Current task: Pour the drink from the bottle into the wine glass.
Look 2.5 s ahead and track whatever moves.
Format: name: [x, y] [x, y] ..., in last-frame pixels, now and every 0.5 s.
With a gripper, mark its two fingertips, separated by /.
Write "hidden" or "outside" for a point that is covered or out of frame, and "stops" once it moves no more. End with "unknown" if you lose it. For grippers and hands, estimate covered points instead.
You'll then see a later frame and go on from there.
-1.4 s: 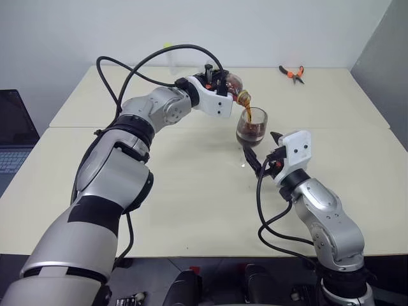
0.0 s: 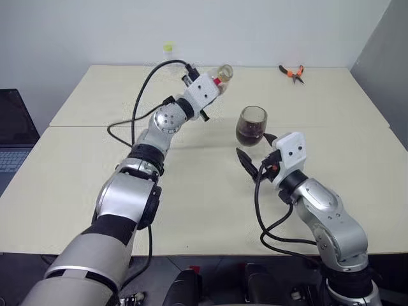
clear drink bottle with red label: [214, 87] [189, 108] [167, 125] [164, 126] stops
left gripper: [203, 81]/[218, 95] [178, 107]/[195, 112] [157, 124]/[175, 123] [151, 129]/[172, 129] [138, 146]/[168, 146] [126, 163]/[159, 163]
right gripper: [236, 148]/[263, 133] [229, 158]/[253, 141] [223, 167]/[244, 147] [220, 172]/[240, 151] [233, 169]/[256, 153] [254, 164]/[280, 156]

